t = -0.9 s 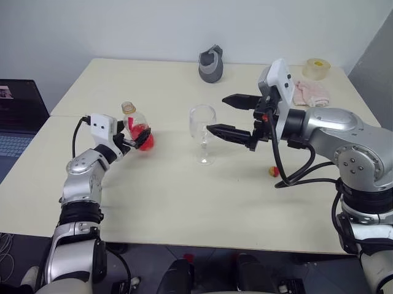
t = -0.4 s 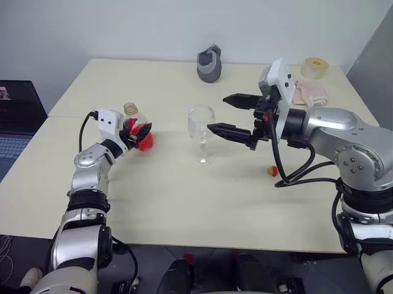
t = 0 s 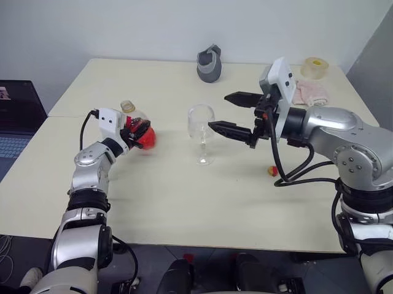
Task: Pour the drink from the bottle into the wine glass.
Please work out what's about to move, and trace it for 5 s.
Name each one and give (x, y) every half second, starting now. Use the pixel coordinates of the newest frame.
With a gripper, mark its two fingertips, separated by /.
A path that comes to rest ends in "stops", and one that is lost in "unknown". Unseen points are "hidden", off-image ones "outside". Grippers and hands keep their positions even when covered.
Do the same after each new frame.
plastic bottle of red drink: (139, 126) (156, 102) (164, 91) (167, 90) (170, 90) (172, 86) (172, 82) (172, 80) (171, 78) stops
left gripper: (133, 117)/(150, 121) (151, 96)/(168, 101) (160, 84)/(176, 94) (164, 81)/(174, 94) (169, 78)/(172, 95) (177, 76)/(169, 91) (182, 75)/(167, 86) (183, 73)/(166, 83) (183, 72)/(166, 81) stops
right gripper: (208, 124)/(224, 97) (206, 124)/(223, 98) (201, 116)/(221, 92) (203, 120)/(223, 97) (205, 124)/(224, 101) (205, 124)/(224, 102) (204, 123)/(224, 100) stops

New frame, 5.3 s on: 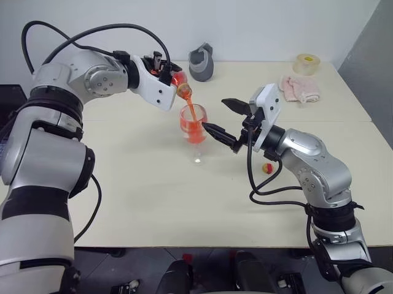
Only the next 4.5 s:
plastic bottle of red drink: (171, 74) (172, 75) (172, 70) (155, 52) (115, 95) (119, 127) (124, 126) (129, 125) (132, 125) (135, 124)
left gripper: (182, 69)/(165, 78) (183, 69)/(166, 79) (179, 63)/(170, 74) (150, 46)/(169, 53) (109, 87)/(124, 88) (112, 119)/(127, 119) (114, 120)/(134, 121) (115, 121)/(140, 123) (119, 130)/(147, 130) (127, 144)/(155, 143)
right gripper: (201, 123)/(221, 100) (201, 123)/(221, 100) (201, 124)/(220, 101) (201, 131)/(219, 107) (200, 154)/(215, 128) (200, 160)/(214, 133) (199, 153)/(215, 128) (199, 147)/(215, 123) (207, 149)/(225, 128) (220, 154)/(241, 138)

